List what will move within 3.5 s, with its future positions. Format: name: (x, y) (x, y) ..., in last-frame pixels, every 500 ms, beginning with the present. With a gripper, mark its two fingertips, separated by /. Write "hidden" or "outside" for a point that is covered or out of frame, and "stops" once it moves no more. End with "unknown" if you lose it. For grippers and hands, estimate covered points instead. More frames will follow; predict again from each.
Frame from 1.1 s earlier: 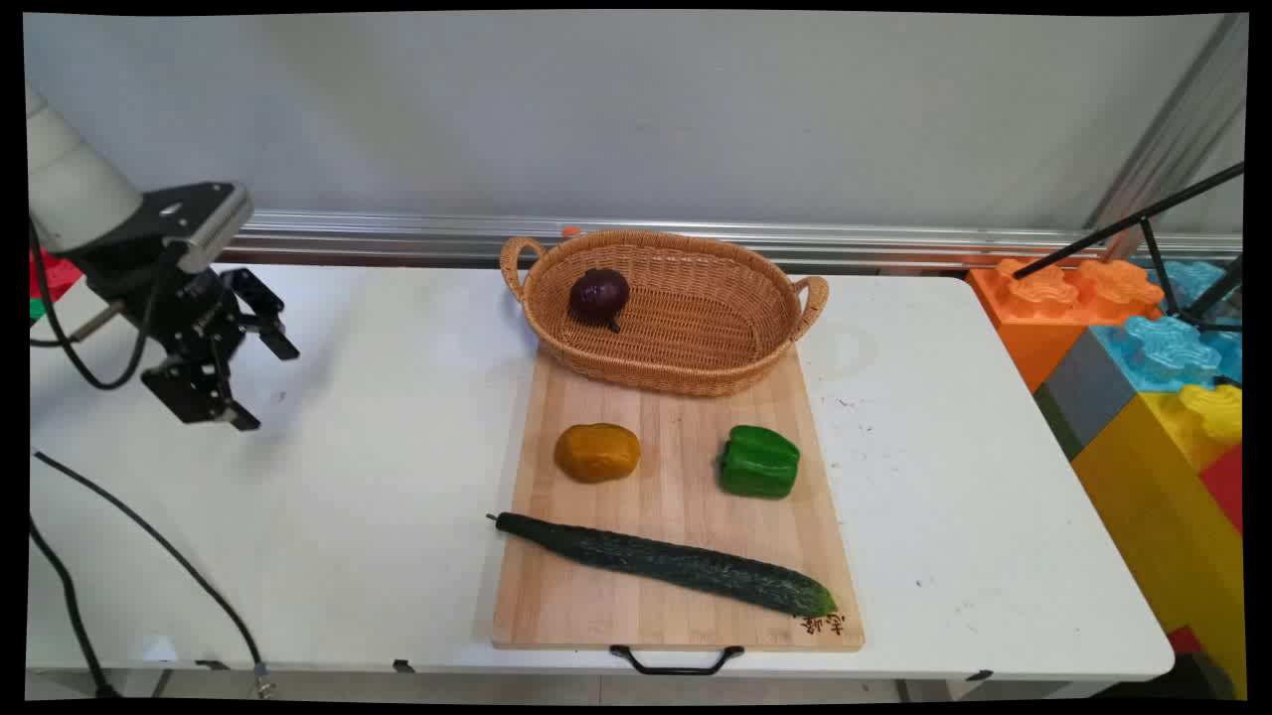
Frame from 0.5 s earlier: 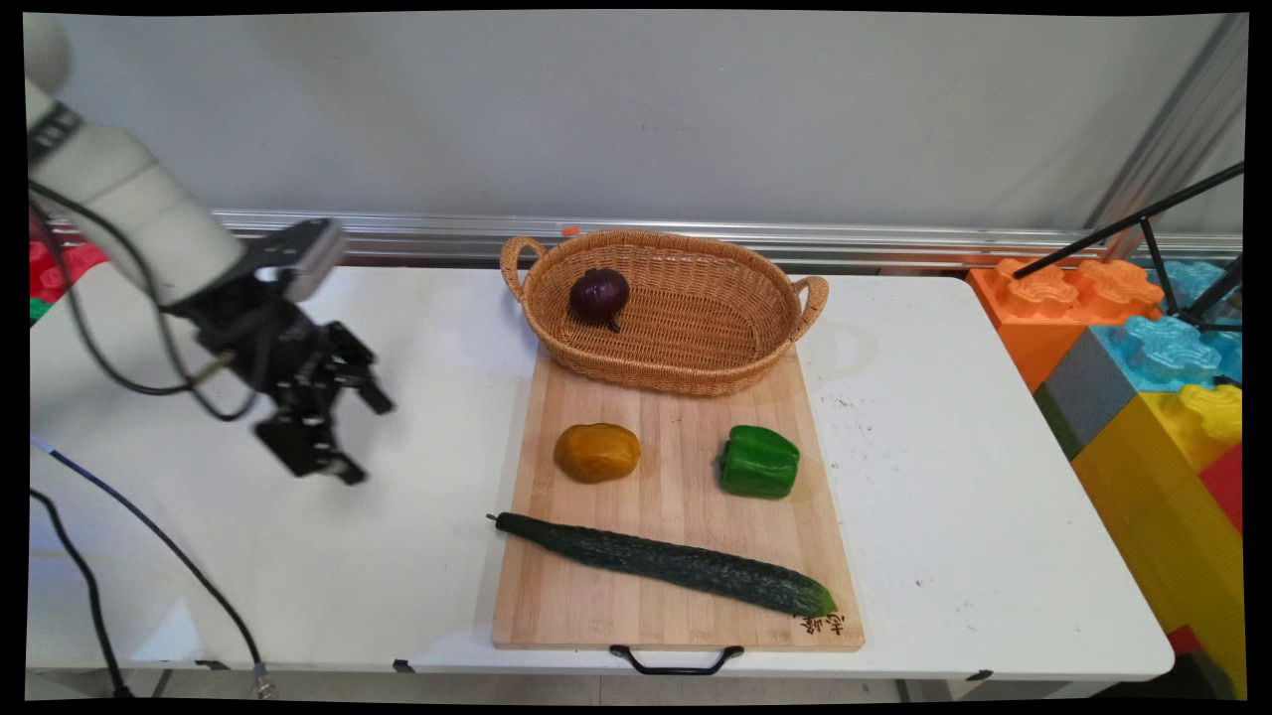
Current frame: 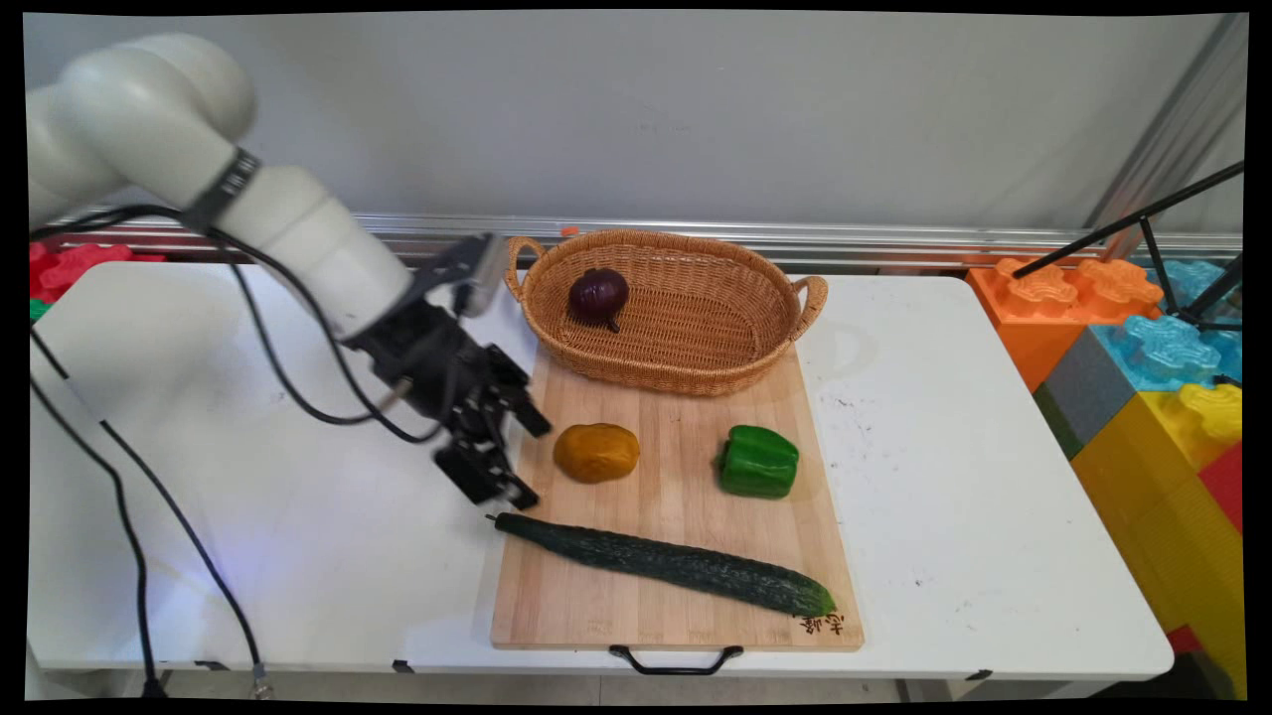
long green cucumber: (666, 564) (666, 564) (666, 564) (668, 560) (691, 508) (729, 419) (738, 306) (717, 267)
black robot gripper: (545, 429)/(531, 503) (610, 475)/(594, 553) (655, 504)/(640, 583) (664, 526)/(654, 579) (684, 493)/(679, 526) (722, 407)/(719, 435) (734, 297)/(734, 322) (714, 260)/(716, 283)

